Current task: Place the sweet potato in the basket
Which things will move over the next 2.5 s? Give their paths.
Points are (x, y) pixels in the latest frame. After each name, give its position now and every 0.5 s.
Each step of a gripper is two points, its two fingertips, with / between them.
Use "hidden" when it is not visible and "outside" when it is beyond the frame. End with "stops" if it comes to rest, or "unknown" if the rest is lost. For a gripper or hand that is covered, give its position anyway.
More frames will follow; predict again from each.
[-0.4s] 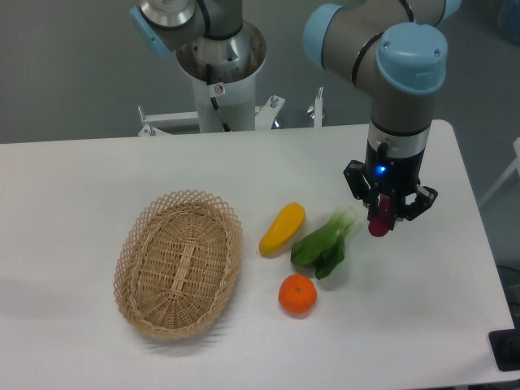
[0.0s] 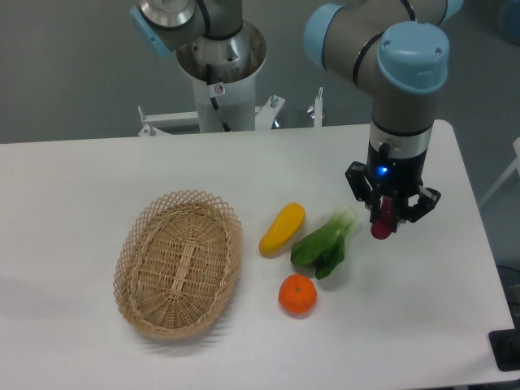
purple sweet potato: (383, 219) (332, 227) (224, 247) (185, 258) (178, 269) (175, 276)
gripper: (392, 226)/(379, 220) (360, 226)/(346, 222) (224, 254)/(211, 251) (189, 267)/(178, 264) (184, 280)/(173, 275) (219, 275)/(179, 262)

